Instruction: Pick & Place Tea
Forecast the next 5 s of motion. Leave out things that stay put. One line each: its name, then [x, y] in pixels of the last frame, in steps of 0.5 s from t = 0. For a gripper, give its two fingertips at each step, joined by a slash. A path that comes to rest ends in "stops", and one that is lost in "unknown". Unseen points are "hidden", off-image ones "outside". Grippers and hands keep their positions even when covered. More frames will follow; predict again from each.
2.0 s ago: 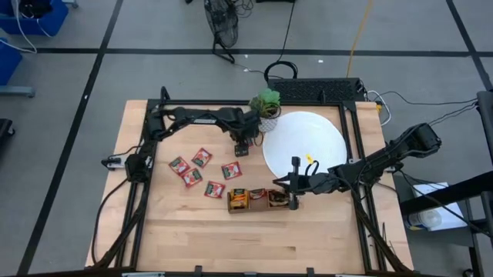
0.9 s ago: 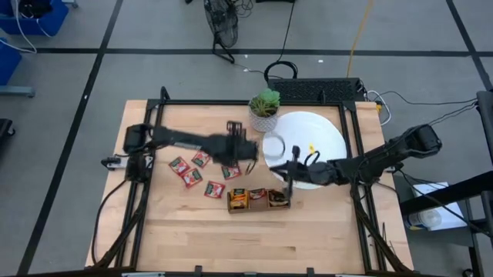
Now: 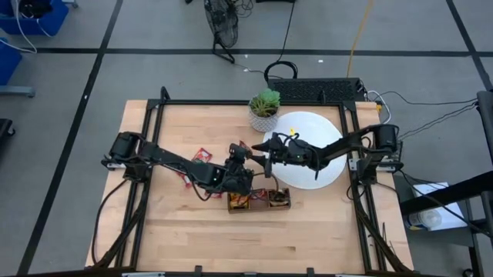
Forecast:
red tea packet: [243, 148] [243, 147] [246, 148] [248, 150] [252, 163] [255, 179] hidden hidden hidden hidden hidden
robot's left gripper: [246, 151]/[246, 151] [242, 148]/[242, 148] [246, 152]/[246, 152] [248, 155]/[248, 156] [237, 154]/[237, 154] [220, 153]/[220, 154] [208, 148]/[208, 148] stops
robot's right gripper: [249, 155]/[251, 147] [249, 154]/[251, 147] [250, 149]/[252, 144] [247, 149]/[247, 149] [253, 150]/[253, 150] [252, 194]/[252, 194] [251, 197]/[251, 197] [251, 198]/[251, 198] [249, 192]/[249, 192] [244, 188]/[243, 184] [250, 199]/[250, 198]

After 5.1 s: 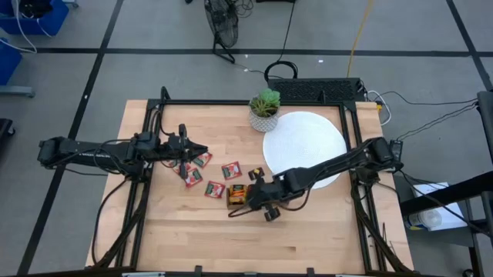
red tea packet: [202, 158] [202, 158] [202, 158] [202, 158] [202, 158] [202, 158] [202, 158] [207, 168] [210, 172] stops
robot's left gripper: [209, 148]/[209, 150] [209, 147]/[209, 149] [208, 146]/[209, 148] [209, 146]/[209, 148] [209, 146]/[209, 148] [209, 151]/[212, 159] [199, 148]/[207, 157] [205, 160]/[209, 170] [205, 168]/[206, 179] [213, 171]/[213, 178] [206, 177]/[206, 177]
robot's right gripper: [252, 198]/[251, 198] [256, 201]/[256, 201] [261, 196]/[261, 196] [259, 192]/[259, 192] [253, 190]/[253, 190] stops

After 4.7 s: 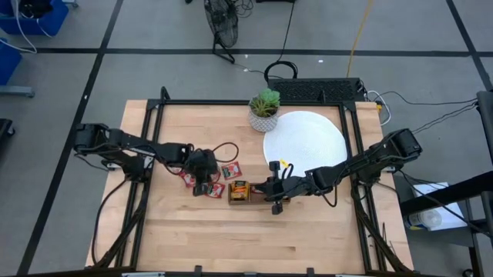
red tea packet: [211, 174] [211, 174] [211, 175] [207, 171] [198, 165] [194, 159] [194, 159] hidden hidden hidden hidden
robot's left gripper: [212, 181]/[212, 182] [205, 167]/[205, 167] [209, 177]/[210, 177] [200, 169]/[200, 169] [201, 153]/[201, 154] [194, 144]/[194, 144] [196, 148]/[196, 148] [206, 175]/[206, 175] [197, 178]/[197, 180] [182, 174]/[186, 185] [182, 176]/[186, 186]

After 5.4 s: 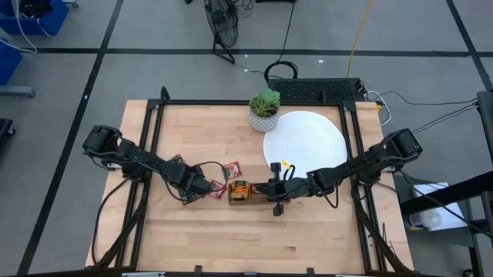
red tea packet: hidden [183, 165] [207, 161] [227, 157] [233, 158] [235, 157] [238, 157] [243, 163] [251, 175] [258, 186] [258, 186]
robot's left gripper: [183, 177]/[186, 187] [186, 183]/[186, 185] [204, 164]/[204, 165] [225, 160]/[225, 160] [230, 160]/[230, 160] [232, 160]/[232, 160] [235, 163]/[234, 165] [230, 168]/[229, 174] [234, 159]/[234, 166] stops
robot's right gripper: [255, 188]/[255, 188] [255, 188]/[255, 188] [251, 178]/[251, 178] [246, 156]/[246, 150] [242, 161]/[241, 153] [236, 160]/[236, 153] [236, 156]/[236, 156] [251, 183]/[251, 183] [255, 192]/[255, 192] [255, 188]/[255, 187] [252, 183]/[253, 177]

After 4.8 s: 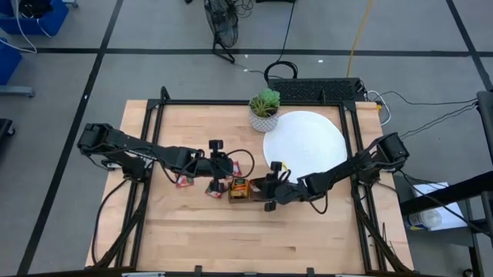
red tea packet: hidden hidden hidden [179, 162] hidden hidden hidden [223, 148] [224, 146] stops
robot's left gripper: [232, 159]/[232, 166] [220, 159]/[220, 166] [184, 166]/[186, 172] [177, 161]/[182, 165] [173, 164]/[180, 173] [176, 167]/[180, 173] [184, 160]/[184, 160] [216, 146]/[216, 146] [223, 140]/[223, 140] [219, 136]/[219, 136] [217, 137]/[217, 137]
robot's right gripper: [254, 183]/[255, 179] [252, 183]/[253, 176] [254, 186]/[255, 178] [256, 187]/[257, 180] [258, 187]/[259, 180] [258, 187]/[259, 180] [258, 187]/[259, 180] [247, 164]/[248, 158] [234, 148]/[235, 143] stops

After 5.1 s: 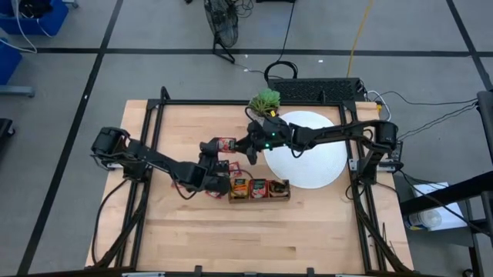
red tea packet: [226, 145] [225, 145] [228, 149] [231, 155] [233, 163] [238, 176] hidden hidden hidden hidden hidden
robot's left gripper: [217, 137]/[217, 137] [216, 137]/[216, 137] [220, 142]/[220, 142] [221, 142]/[221, 142] [224, 154]/[225, 156] [213, 144]/[214, 147] stops
robot's right gripper: [232, 147]/[234, 143] [234, 154]/[236, 150] [232, 150]/[233, 145] [233, 151]/[233, 151] [237, 157]/[237, 157] [254, 179]/[254, 179] [262, 192]/[262, 192] [262, 189]/[262, 189] [262, 188]/[262, 188] [250, 191]/[250, 188] [241, 195]/[241, 195]

